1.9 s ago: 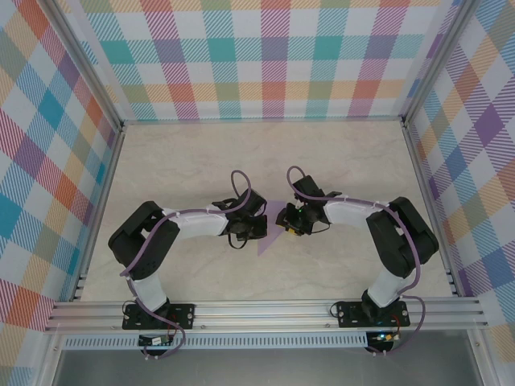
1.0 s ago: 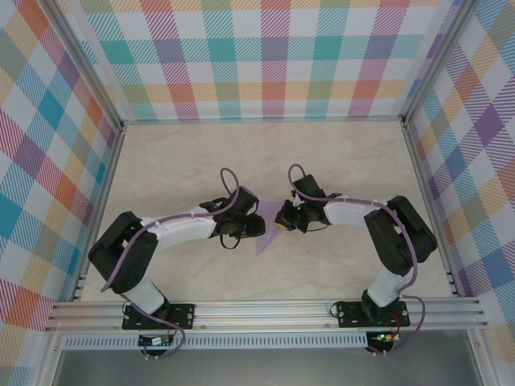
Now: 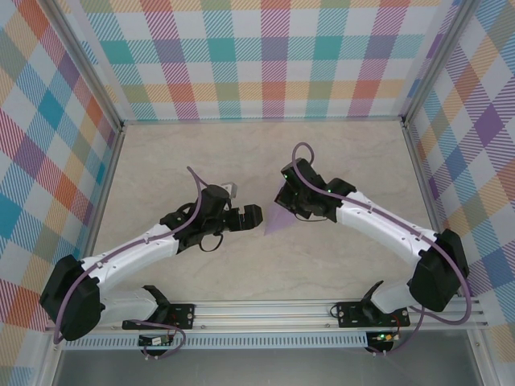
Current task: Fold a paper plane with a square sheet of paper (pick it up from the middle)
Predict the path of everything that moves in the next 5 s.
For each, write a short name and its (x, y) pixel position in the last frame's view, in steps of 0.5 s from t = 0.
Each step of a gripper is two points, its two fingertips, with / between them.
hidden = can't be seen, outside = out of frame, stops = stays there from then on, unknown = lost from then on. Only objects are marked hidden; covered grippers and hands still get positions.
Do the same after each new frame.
purple folded paper: (285, 212) (290, 230) (290, 234) (288, 234) (288, 234) (287, 232) (288, 229) (288, 231) (293, 230) stops
robot's left gripper: (234, 217)/(259, 214) (246, 225)/(266, 230) (262, 235)/(277, 245) (272, 239)/(280, 247) (275, 243)/(278, 247) (274, 243)/(276, 245) (269, 233)/(271, 235) (273, 240)/(275, 241) (283, 239)/(284, 240) stops
robot's right gripper: (284, 199)/(284, 199) (293, 224)/(293, 224) (293, 230)/(293, 230) (292, 232)/(292, 232) (288, 230)/(289, 231) (286, 224)/(293, 232) (290, 205)/(306, 220) (284, 216)/(300, 229) (289, 220)/(304, 229) (298, 220)/(311, 229) (293, 227)/(304, 234)

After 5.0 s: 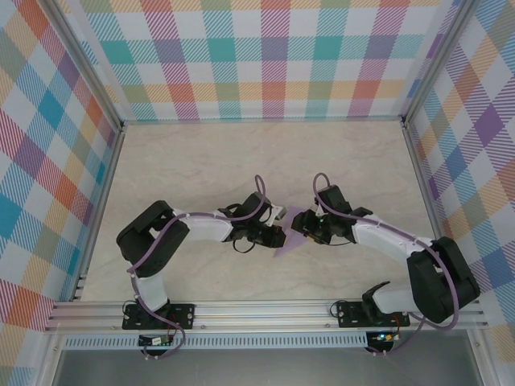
robot's left gripper: (284, 241)/(284, 242) (283, 242)/(284, 242) (280, 240)/(285, 240) (278, 230)/(282, 230) (282, 235)/(284, 235) (282, 237)/(283, 236) (281, 237)/(283, 236) (282, 236)/(283, 236) (282, 234)/(284, 234) (286, 234)/(288, 234) (284, 238)/(285, 238)

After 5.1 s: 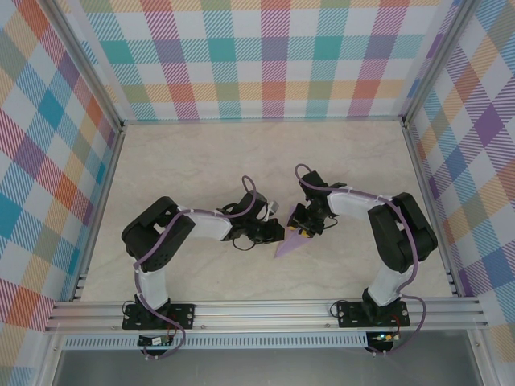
robot's right gripper: (292, 229)/(300, 233) (292, 230)/(300, 234) (293, 230)/(300, 235) (293, 232)/(300, 236) (292, 228)/(300, 232) (293, 225)/(294, 225) (288, 230)/(288, 230) (295, 230)/(295, 230) (301, 216)/(301, 216) (298, 223)/(298, 223) (318, 209)/(318, 209)

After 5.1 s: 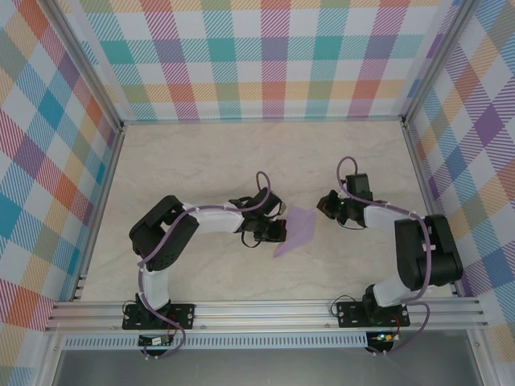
robot's right gripper: (317, 206)/(317, 206) (303, 214)/(303, 214) (313, 201)/(313, 201) (289, 228)/(289, 228) (287, 228)/(287, 228) (287, 227)/(287, 227) (291, 229)/(291, 229) (291, 229)/(291, 229) (292, 229)/(292, 229) (293, 233)/(293, 233) (293, 233)/(293, 233)

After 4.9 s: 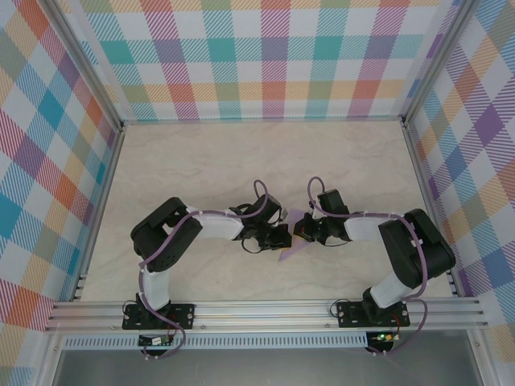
robot's left gripper: (290, 247)/(291, 247) (283, 253)/(283, 253) (294, 247)/(295, 247) (288, 254)/(289, 254) (282, 256)/(283, 256) (281, 245)/(284, 245) (287, 248)/(289, 248) (284, 254)/(286, 254) (280, 254)/(282, 254) (278, 254)/(280, 254) (276, 252)/(277, 252)

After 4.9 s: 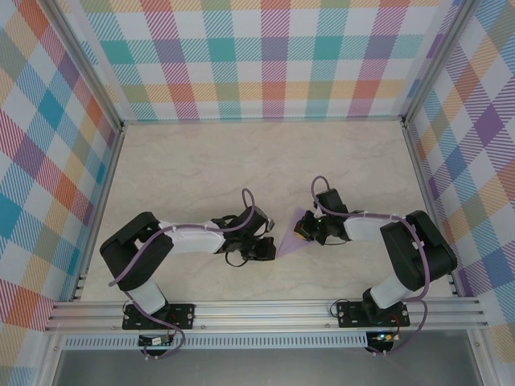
purple folded paper: (300, 232) (300, 232) (300, 232) (299, 232) (298, 232) (299, 232) (295, 234) (295, 233) (288, 217) (280, 200) (272, 183)
robot's left gripper: (273, 256)/(273, 256) (283, 248)/(283, 248) (279, 250)/(279, 250) (274, 250)/(274, 250) (274, 250)/(274, 250) (273, 250)/(276, 249) (261, 224)/(282, 221) (242, 214)/(267, 207) (237, 218)/(260, 207) (245, 210)/(259, 193) (259, 196)/(265, 181)
robot's right gripper: (296, 232)/(296, 232) (295, 231)/(295, 231) (292, 230)/(292, 230) (282, 239)/(282, 239) (301, 228)/(301, 228) (323, 203)/(325, 205) (307, 219)/(314, 227) (295, 225)/(300, 232) (295, 220)/(295, 221) (283, 177)/(283, 177) (273, 173)/(273, 174)

